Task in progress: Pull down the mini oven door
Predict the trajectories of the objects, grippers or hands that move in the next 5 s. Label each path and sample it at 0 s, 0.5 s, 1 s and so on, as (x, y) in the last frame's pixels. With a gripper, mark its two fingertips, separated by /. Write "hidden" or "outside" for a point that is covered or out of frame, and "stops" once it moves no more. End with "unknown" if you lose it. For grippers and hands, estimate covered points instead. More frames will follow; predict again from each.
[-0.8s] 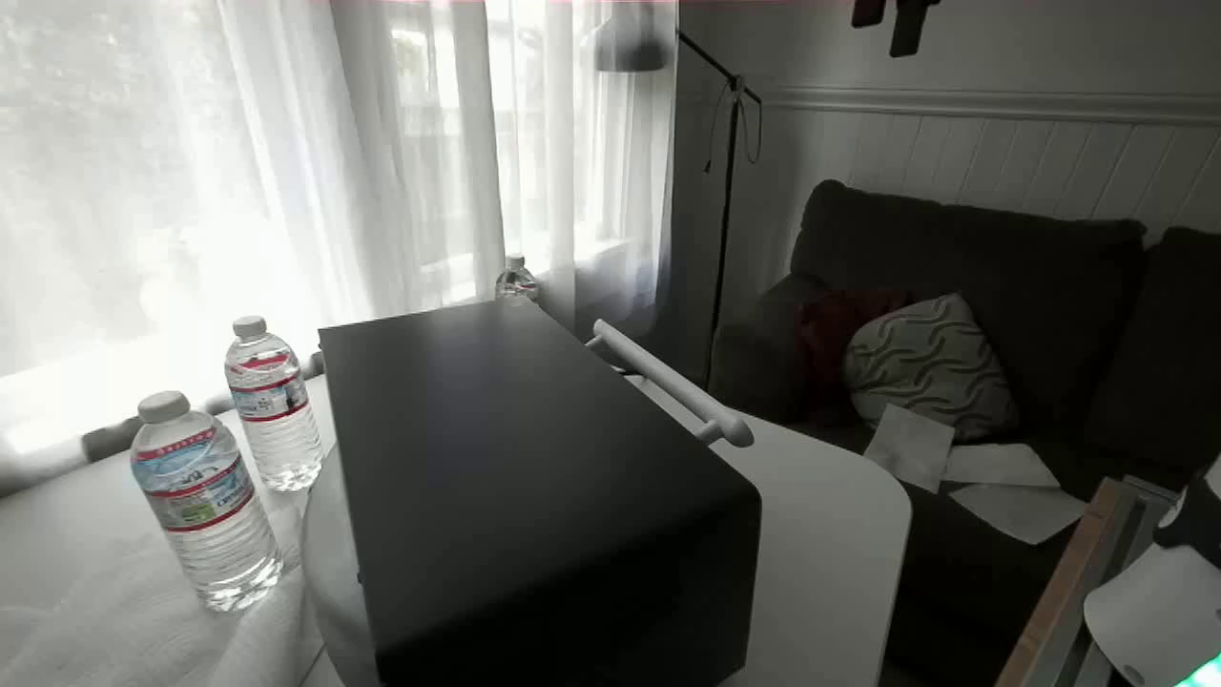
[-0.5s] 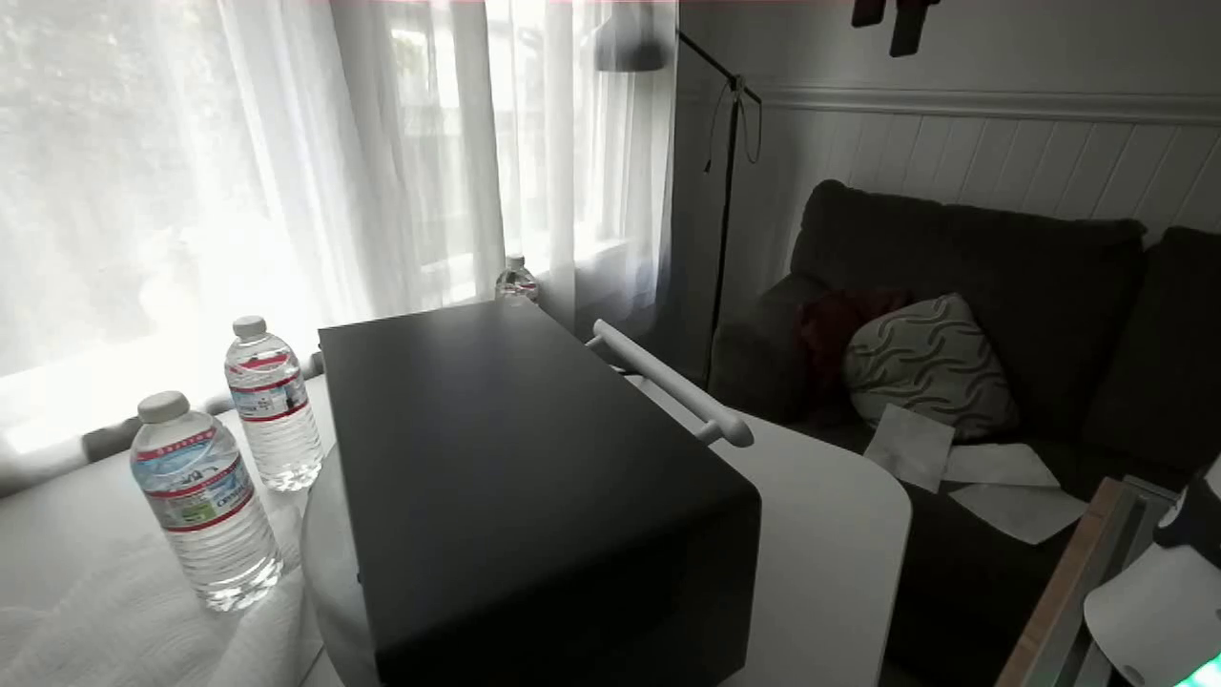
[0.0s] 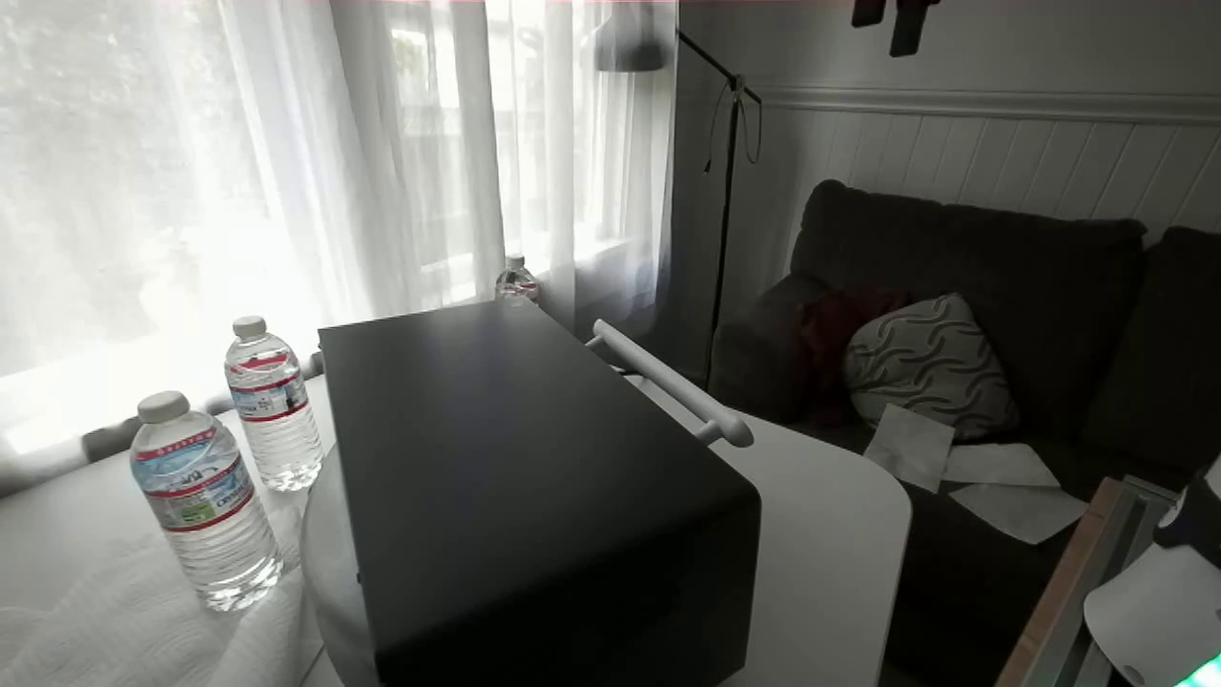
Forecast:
mini oven door: (645, 466) (645, 466) (645, 466) (645, 466) (645, 466) (645, 466) (645, 466) (649, 464) (655, 461) (661, 458) (678, 463)
gripper: (904, 54)/(869, 29) (904, 54)/(869, 29) (846, 80)/(803, 58) (794, 167)/(730, 165) (757, 249)/(690, 254) (753, 258)/(685, 264) (724, 302)/(652, 307) (692, 348)/(616, 348) (692, 359)/(615, 358) (711, 361)/(637, 359) (747, 379)/(676, 374)

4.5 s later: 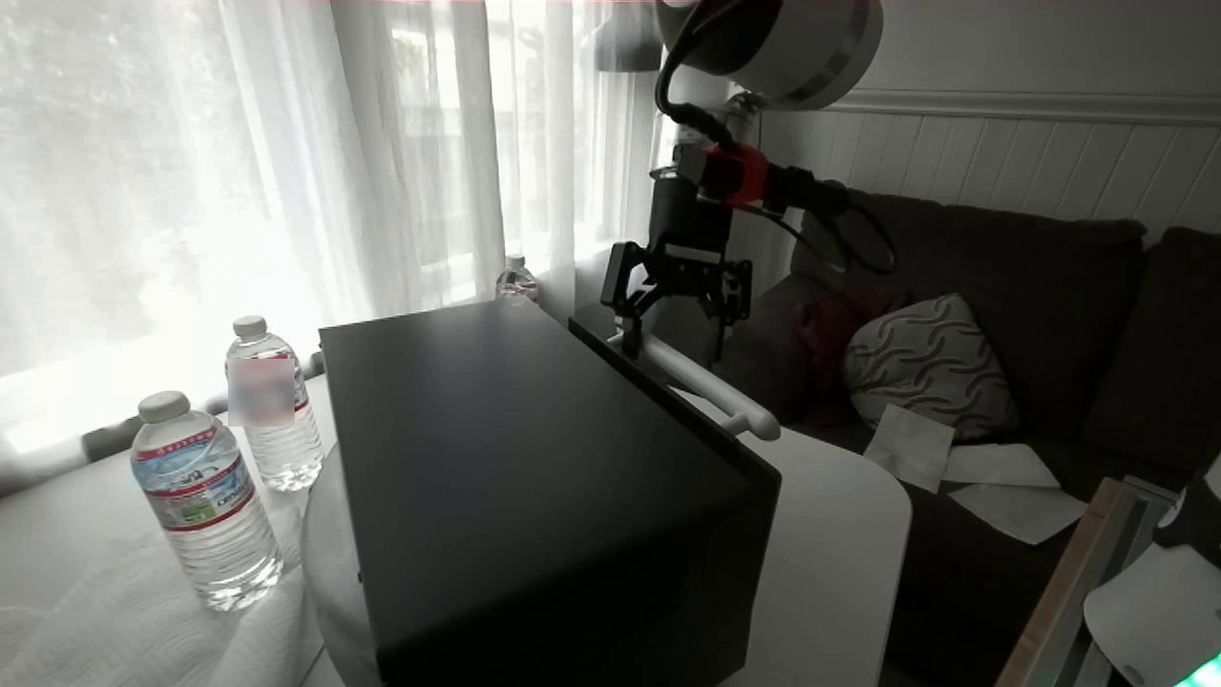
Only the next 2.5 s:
mini oven door: (660, 458) (677, 463) (694, 467) (710, 473) (714, 500) (714, 500)
gripper: (709, 360)/(634, 358) (745, 378)/(673, 374) (772, 390)/(705, 377) (793, 408)/(735, 387) (807, 402)/(750, 388) (815, 350)/(748, 357)

